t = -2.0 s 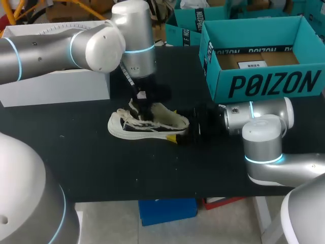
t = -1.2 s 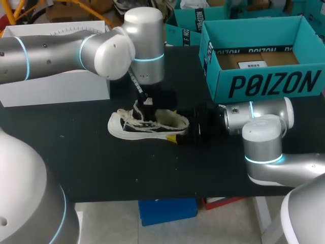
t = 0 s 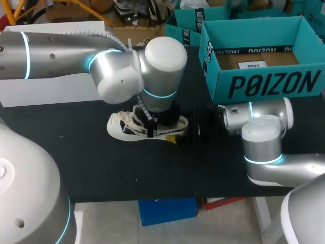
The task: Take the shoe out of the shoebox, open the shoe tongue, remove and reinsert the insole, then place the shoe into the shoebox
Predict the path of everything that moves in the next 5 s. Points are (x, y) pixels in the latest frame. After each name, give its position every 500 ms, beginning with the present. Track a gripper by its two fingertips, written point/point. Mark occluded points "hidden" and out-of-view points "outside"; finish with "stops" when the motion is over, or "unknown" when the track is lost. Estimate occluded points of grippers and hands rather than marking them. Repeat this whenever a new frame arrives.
robot's left gripper: (148, 131)/(147, 137) (143, 127)/(143, 134) (143, 127)/(142, 132) (142, 129)/(142, 130) (142, 127)/(142, 129) (142, 125)/(142, 126) (145, 128)/(145, 129) (151, 122)/(150, 130) (158, 123)/(157, 129) (170, 124)/(169, 130) (175, 125)/(174, 127)

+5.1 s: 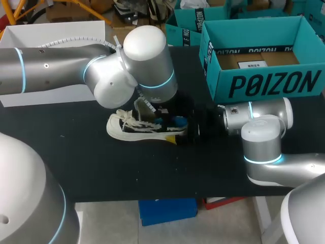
blue and white insole: (154, 123) (156, 118) (164, 102) (169, 91) (173, 92) (169, 94) (156, 88) (153, 86) stops
robot's left gripper: (174, 125)/(174, 127) (177, 117)/(177, 120) (181, 96)/(181, 98) (182, 80)/(181, 82) (179, 78)/(177, 80) (175, 76)/(174, 77) (157, 63)/(156, 63) (153, 59)/(153, 60) (156, 58)/(155, 59) stops
robot's right gripper: (165, 138)/(166, 120) (165, 138)/(166, 120) (165, 138)/(166, 120) (165, 138)/(166, 120) (165, 138)/(166, 120) (165, 138)/(166, 120) (165, 138)/(166, 120) (165, 138)/(166, 120) (165, 138)/(166, 120) (170, 138)/(171, 119) (178, 131)/(178, 112)

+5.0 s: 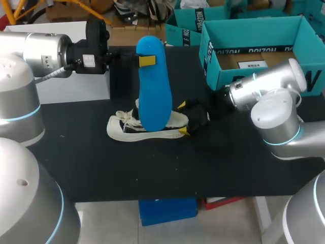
robot's right gripper: (178, 131)/(178, 112) (181, 123)/(178, 105) (176, 122)/(174, 103) (173, 122)/(171, 103) (171, 122)/(168, 104) (176, 124)/(174, 105) (181, 128)/(181, 108) (184, 131)/(184, 111) (185, 133)/(185, 113) (184, 133)/(184, 113) (186, 128)/(185, 109)

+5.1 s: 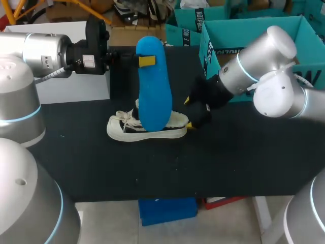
black and white canvas sneaker: (147, 124) (147, 124) (147, 124) (147, 124) (147, 124) (147, 124) (148, 123) (149, 120) (152, 114) (161, 102) (164, 101)
robot's right gripper: (186, 127)/(185, 107) (185, 120)/(183, 101) (180, 118)/(176, 98) (176, 115)/(172, 95) (166, 117)/(163, 97) (158, 118)/(155, 100) (156, 114)/(155, 106) (155, 110)/(155, 110) (157, 99)/(157, 99) (167, 91)/(167, 91) (169, 94)/(170, 94)

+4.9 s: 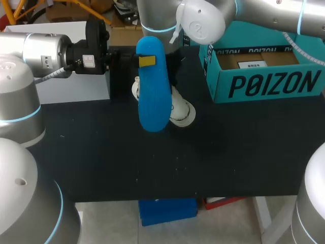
black and white canvas sneaker: (164, 101) (161, 104) (160, 111) (162, 117) (165, 119) stops
robot's right gripper: (169, 93)/(169, 93) (170, 99)/(171, 99) (168, 108)/(168, 108) (170, 117)/(170, 117) (166, 117)/(183, 118) (172, 113)/(196, 115) (178, 102)/(198, 107) (181, 102)/(198, 109) (188, 92)/(200, 105) (192, 87)/(196, 100) (194, 79)/(197, 94)

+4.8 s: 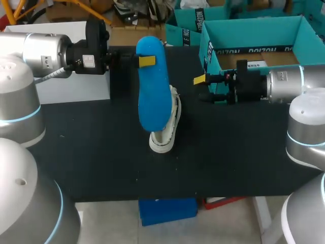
blue and white insole: (154, 85) (154, 77) (152, 78) (150, 78) (147, 88) (142, 108) (144, 118) (149, 118) (154, 113) (159, 108) (162, 103)
robot's left gripper: (155, 59)/(155, 59) (156, 61)/(156, 63) (154, 71)/(154, 74) (151, 71)/(151, 74) (154, 89)/(154, 92) (141, 126)/(141, 128) (148, 135)/(148, 137) (151, 141)/(151, 143) (150, 149)/(150, 150) (159, 135)/(159, 136) (166, 124)/(166, 125)

